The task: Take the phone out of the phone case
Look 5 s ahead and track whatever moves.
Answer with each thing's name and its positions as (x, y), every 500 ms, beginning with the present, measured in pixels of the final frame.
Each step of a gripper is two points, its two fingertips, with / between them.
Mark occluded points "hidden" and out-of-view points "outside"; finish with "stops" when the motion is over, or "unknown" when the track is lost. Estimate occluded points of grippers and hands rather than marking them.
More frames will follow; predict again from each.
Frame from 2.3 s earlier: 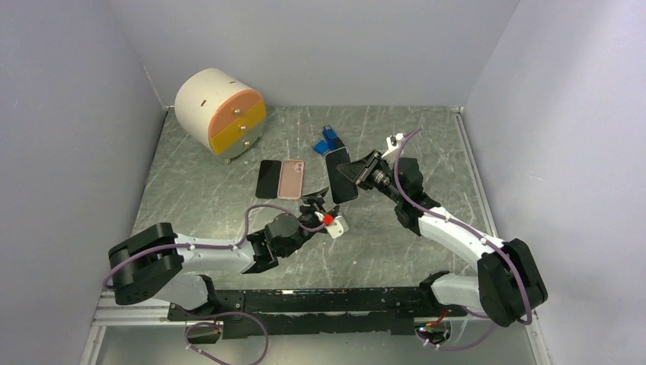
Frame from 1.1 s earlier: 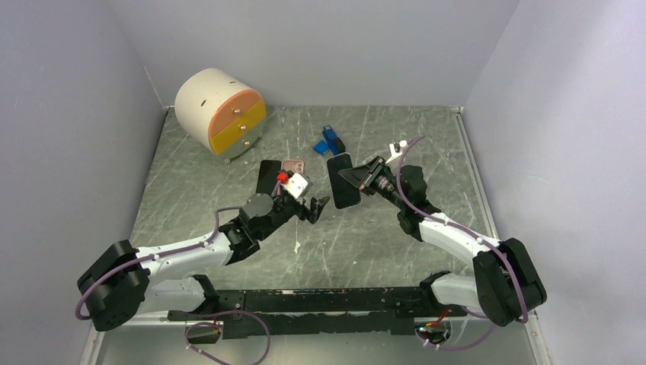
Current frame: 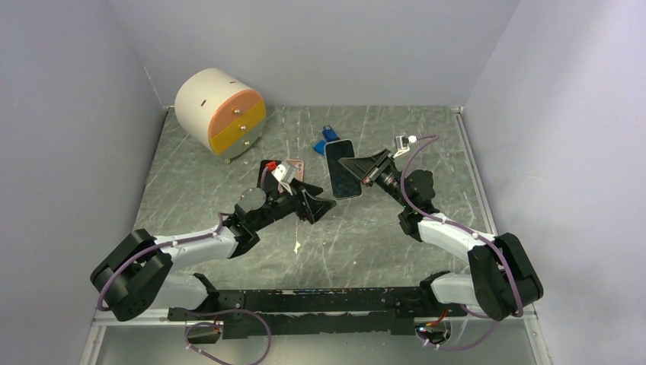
black smartphone: (342, 169) (342, 169) (341, 174) (336, 178) (329, 178) (324, 174) (311, 168) (304, 163) (305, 161) stops
clear phone case with white ring: (342, 169) (342, 169) (341, 174) (336, 178) (329, 178) (324, 174) (311, 168) (304, 163) (305, 161) stops
robot's left gripper: (323, 189)/(335, 201) (321, 185)/(333, 196) (313, 181)/(327, 193) (309, 174)/(322, 178) (316, 174)/(322, 174) (316, 167)/(316, 167) (296, 161)/(296, 160) stops
robot's right gripper: (340, 159)/(341, 160) (340, 159)/(340, 160) (339, 165)/(340, 166) (332, 169)/(333, 170) (323, 171)/(323, 171) (321, 166)/(322, 166) (331, 171)/(339, 169) (328, 180)/(332, 181) (324, 179)/(327, 180) stops

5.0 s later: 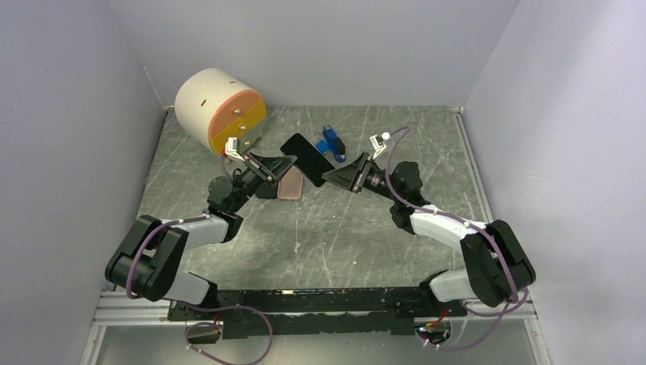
black smartphone: (308, 159) (313, 168) (316, 172) (316, 176) (318, 176) (327, 167) (328, 166) (326, 165) (321, 168) (321, 174) (327, 179)
clear phone case with white ring: (308, 159) (313, 168) (316, 172) (316, 176) (318, 176) (327, 167) (328, 166) (326, 165) (316, 169) (299, 177) (293, 191)
robot's left gripper: (297, 158)/(297, 157) (302, 166)/(302, 165) (306, 168)/(306, 167) (306, 178)/(309, 175) (298, 186)/(308, 183) (305, 196)/(316, 197) (310, 194)/(319, 195) (313, 192)/(321, 193) (317, 184)/(320, 184) (303, 185)/(303, 185) (288, 206)/(289, 206)
robot's right gripper: (323, 174)/(325, 176) (324, 175)/(324, 175) (322, 180)/(323, 179) (321, 188)/(321, 188) (323, 184)/(323, 184) (331, 174)/(331, 175) (331, 173)/(332, 173) (330, 173)/(330, 173) (325, 176)/(325, 176) (323, 183)/(323, 184) (335, 186)/(335, 186)

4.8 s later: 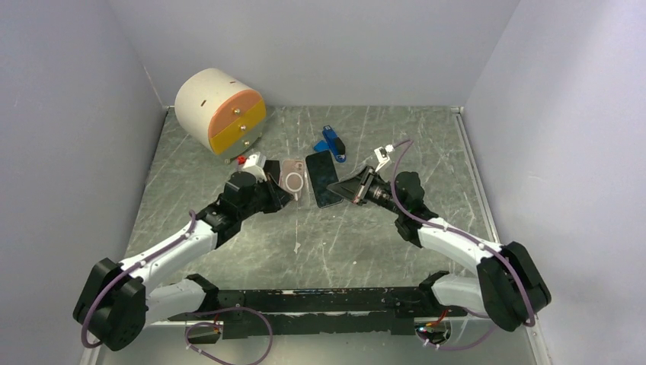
black smartphone: (324, 178) (333, 179) (335, 182) (335, 182) (334, 182) (333, 183) (333, 184) (332, 184) (332, 185) (326, 188) (316, 196)
clear phone case with white ring: (294, 181) (292, 213) (289, 223) (290, 226) (290, 226) (290, 226) (289, 225) stops
robot's left gripper: (290, 196)/(291, 196) (286, 225)/(287, 225) (283, 234)/(285, 233) (269, 235)/(281, 231) (267, 232)/(277, 231) (271, 231)/(277, 231) (275, 229)/(277, 229) (274, 227)/(274, 227) (272, 225)/(275, 225) (261, 212)/(288, 211) (277, 191)/(304, 187)
robot's right gripper: (329, 186)/(330, 186) (338, 187)/(338, 187) (339, 190)/(340, 190) (339, 190)/(340, 190) (339, 190)/(339, 190) (338, 190)/(338, 190) (338, 190)/(338, 190) (337, 191)/(338, 191) (337, 191)/(338, 192) (331, 196)/(331, 196) (318, 208)/(318, 208)

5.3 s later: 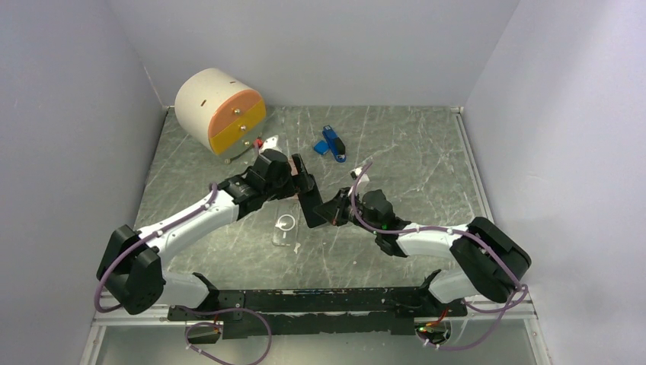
black smartphone: (310, 201) (309, 200) (307, 200) (291, 205) (267, 212) (257, 218) (257, 221) (258, 222) stops
robot's left gripper: (286, 189)/(311, 182) (291, 188)/(314, 179) (294, 189)/(315, 180) (287, 190)/(306, 184) (251, 197)/(273, 196) (247, 205)/(268, 205) (248, 212)/(269, 212) (248, 211)/(271, 210) (244, 212)/(268, 206) (247, 222)/(261, 215) (250, 220)/(264, 212)
robot's right gripper: (315, 208)/(316, 207) (313, 206)/(313, 206) (311, 205)/(311, 205) (307, 207)/(311, 206) (324, 194)/(344, 186) (351, 195)/(376, 189) (355, 194)/(382, 189) stops

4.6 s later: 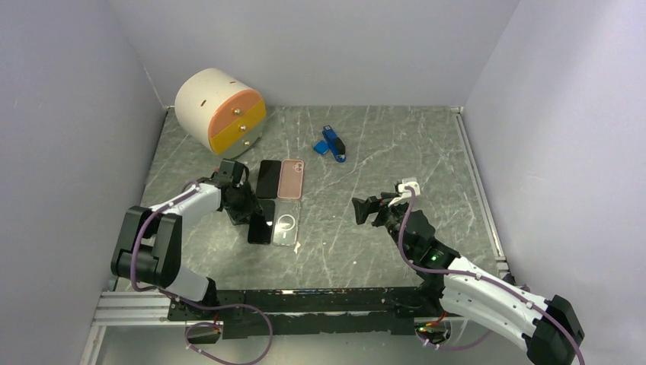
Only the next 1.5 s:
robot's left gripper: (249, 222)/(262, 214) (248, 220)/(264, 211) (211, 194)/(238, 182) (166, 195)/(197, 185)
robot's right gripper: (354, 197)/(381, 192) (354, 198)/(381, 193) (370, 189)/(399, 188) (406, 181)/(436, 187)

